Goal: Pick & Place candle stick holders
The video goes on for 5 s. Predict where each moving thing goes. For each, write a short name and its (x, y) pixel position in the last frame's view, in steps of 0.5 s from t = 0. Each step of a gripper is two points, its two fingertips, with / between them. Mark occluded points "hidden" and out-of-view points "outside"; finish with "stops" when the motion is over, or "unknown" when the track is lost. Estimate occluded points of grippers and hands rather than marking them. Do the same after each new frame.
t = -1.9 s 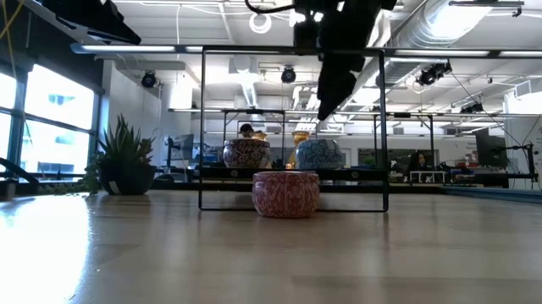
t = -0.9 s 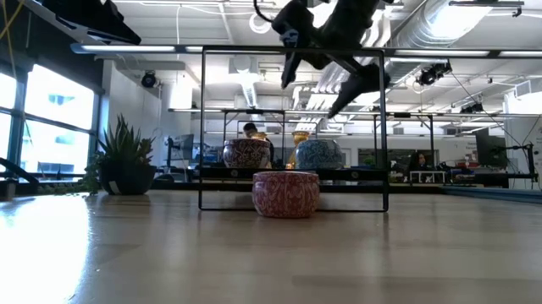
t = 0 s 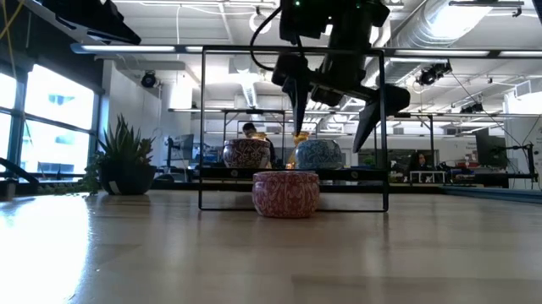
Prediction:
blue patterned candle tin: (318, 155) (321, 155) (322, 155) (320, 155) (318, 156) (327, 158) (353, 165) (386, 179) (408, 187) (422, 189) (425, 190)
robot's right gripper: (298, 137)/(353, 152) (297, 150)/(354, 163) (291, 152)/(349, 166) (284, 151)/(345, 165) (291, 166)/(340, 177) (310, 171)/(329, 175) (316, 172)/(320, 173) (328, 163)/(328, 163) (319, 123)/(319, 123) (344, 66)/(345, 66) (402, 95)/(403, 95)

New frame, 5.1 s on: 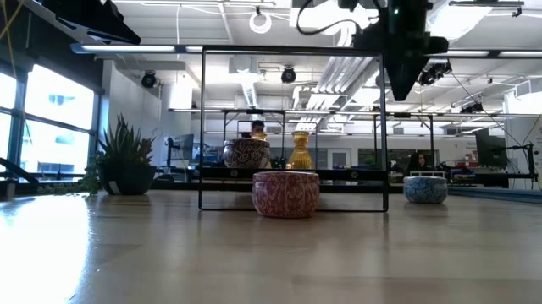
blue patterned candle tin: (425, 190) (425, 190) (425, 190) (425, 190) (425, 190) (425, 190) (425, 190) (424, 188) (412, 166) (380, 118) (356, 129)
robot's right gripper: (400, 100)/(401, 100) (418, 147)/(426, 145) (410, 142)/(425, 140) (412, 144)/(428, 139) (419, 176)/(434, 171) (416, 180)/(430, 177) (416, 187)/(430, 182) (420, 201)/(435, 196) (411, 182)/(423, 176) (371, 119)/(382, 120) (335, 126)/(345, 135)

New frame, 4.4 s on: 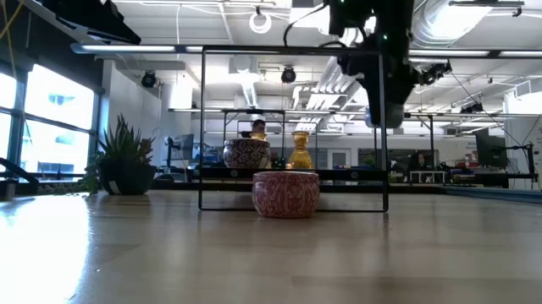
blue patterned candle tin: (384, 116) (361, 127) (337, 138) (322, 148) (319, 155) stops
robot's right gripper: (380, 127)/(391, 125) (341, 121)/(350, 129) (318, 137)/(328, 146) (311, 148)/(320, 158) (304, 145)/(315, 156) (306, 91)/(317, 93) (379, 3)/(398, 27) outside outside outside outside

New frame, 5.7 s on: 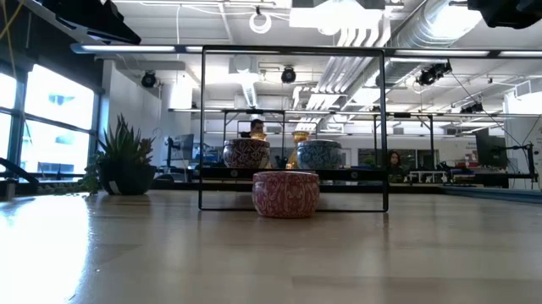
amber glass candlestick holder: hidden (534, 76) (447, 62) (401, 66) (364, 84) (326, 112) (309, 133) (304, 146) stops
robot's right gripper: outside outside (437, 25)/(458, 30) (404, 24)/(420, 31) (368, 57)/(379, 60) (324, 89)/(333, 93) (310, 116)/(319, 120) (304, 123)/(315, 127) (298, 98)/(311, 101) outside outside

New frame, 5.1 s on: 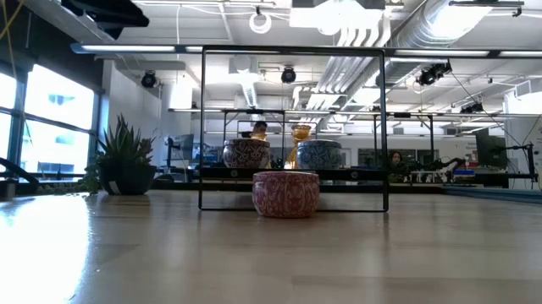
blue patterned candle tin: (319, 155) (319, 155) (319, 155) (319, 155) (319, 155) (310, 155) (304, 155) (295, 153) stops
red patterned candle tin: (285, 194) (285, 194) (285, 194) (285, 194) (285, 194) (285, 194) (263, 194) (243, 195) stops
black metal frame rack: (294, 130) (294, 130) (294, 130) (294, 130) (294, 130) (280, 130) (268, 129) (252, 127) stops
dark patterned candle tin: (246, 155) (246, 155) (246, 155) (246, 155) (246, 155) (237, 155) (229, 154) (218, 153) stops
robot's left gripper: (146, 21)/(140, 14) (147, 14)/(138, 3) (120, 35)/(104, 20) (129, 37)/(113, 22) (160, 47)/(147, 33) (162, 72)/(146, 56) (152, 88)/(137, 73) (139, 110)/(125, 97) (122, 96)/(103, 80) stops
robot's right gripper: outside outside (422, 22)/(399, 54) (411, 83)/(404, 91) (378, 152)/(378, 152) (332, 207)/(332, 207) (299, 200)/(299, 200) (277, 187)/(277, 187) (309, 177)/(309, 177) (347, 155)/(347, 155) (301, 182)/(301, 182)

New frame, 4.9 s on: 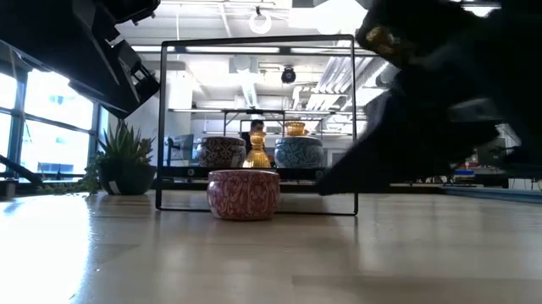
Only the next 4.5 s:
red patterned candle tin: (244, 195) (244, 195) (244, 195) (233, 194) (222, 194) (216, 193) (215, 193) (185, 192) (171, 192) (156, 192)
robot's left gripper: (124, 95)/(105, 79) (117, 93)/(97, 76) (99, 88)/(76, 70) (96, 87)/(71, 68) (93, 87)/(69, 68) (86, 90)/(62, 70) (74, 91)/(47, 71) (75, 91)/(48, 71) (74, 93)/(47, 73) (70, 93)/(42, 73)
robot's right gripper: (322, 186)/(322, 186) (291, 172)/(291, 172) (303, 184)/(303, 184) (277, 173)/(277, 173) (274, 195)/(274, 195) (200, 173)/(200, 173) (251, 196)/(251, 196) (211, 180)/(211, 180) (220, 190)/(220, 190) (173, 170)/(173, 170)

